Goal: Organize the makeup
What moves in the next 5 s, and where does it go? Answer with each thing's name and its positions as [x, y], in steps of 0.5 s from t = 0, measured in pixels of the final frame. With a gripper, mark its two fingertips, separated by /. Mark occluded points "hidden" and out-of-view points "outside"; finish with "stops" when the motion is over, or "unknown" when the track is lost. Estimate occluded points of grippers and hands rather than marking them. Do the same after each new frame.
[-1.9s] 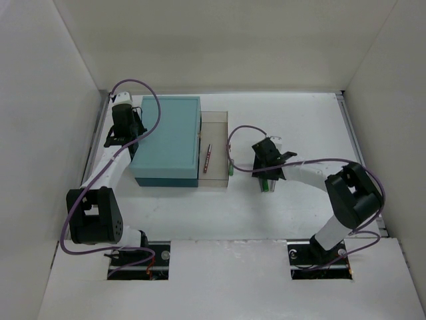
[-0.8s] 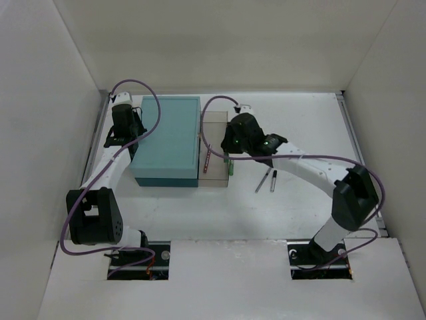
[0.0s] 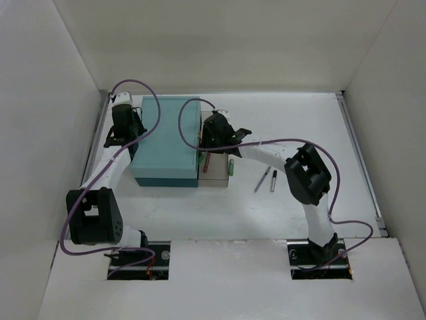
green tube: [202, 158] [202, 159] [204, 159] [204, 159] [204, 159] [204, 159] [204, 159] [204, 159] [206, 160] hidden [198, 167]
green tube: [231, 167] [231, 167] [231, 167] [231, 167] [231, 167] [231, 167] [231, 167] [235, 165] [235, 160] [218, 163] [218, 163]
gray makeup pencil: [263, 179] [263, 179] [258, 176] [252, 163] [221, 160] [218, 165] [220, 165] stops
red lip gloss stick: [208, 159] [208, 159] [209, 159] [221, 161] [224, 162] stops
right gripper: [200, 149]/[209, 151] [242, 162]/[251, 165] [254, 177]/[260, 179] [249, 165]/[254, 167] [218, 159]/[223, 161] [217, 157]/[225, 160] [226, 165]/[235, 167] [232, 165]/[238, 167] [233, 162]/[239, 163] [215, 157]/[221, 158] [214, 160]/[223, 162]

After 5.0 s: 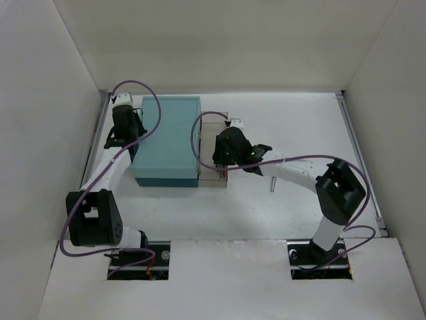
green tube: [198, 167] hidden hidden [199, 167] [212, 166] stops
clear tube with black cap: [274, 181] [274, 181] [274, 181] [272, 180] [272, 180] [269, 178] [259, 175] [251, 173] [248, 173] [234, 149] [213, 156]
right gripper: [214, 160]/[223, 163] [264, 174]/[277, 179] [268, 179]/[277, 183] [269, 179]/[276, 182] [269, 180]/[276, 182] [267, 176]/[273, 178] [258, 170]/[264, 172] [250, 168]/[255, 170] [245, 169]/[251, 170] [230, 143]/[237, 145] [211, 148]/[217, 149]

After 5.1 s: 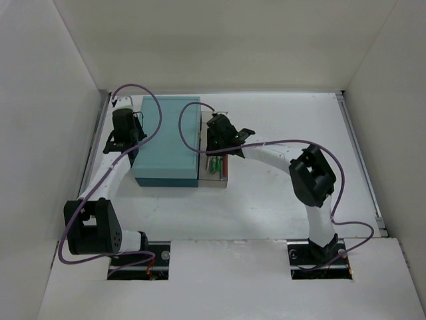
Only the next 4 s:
clear drawer with gold knob: [213, 149] [213, 149] [202, 149] [184, 149] stops
left gripper: [133, 140]/[146, 136] [133, 140]/[146, 136] [133, 139]/[147, 135] [132, 139]/[146, 135] [95, 136]/[121, 120] [92, 141]/[131, 121] [134, 151]/[174, 142] [128, 145]/[170, 134] [112, 135]/[152, 119]
right gripper: [206, 152]/[212, 153] [231, 145]/[238, 148] [226, 157]/[232, 159] [204, 151]/[215, 155] [236, 145]/[255, 153] [271, 150]/[289, 159] [280, 163]/[299, 171] [283, 166]/[303, 174] [296, 158]/[316, 167]

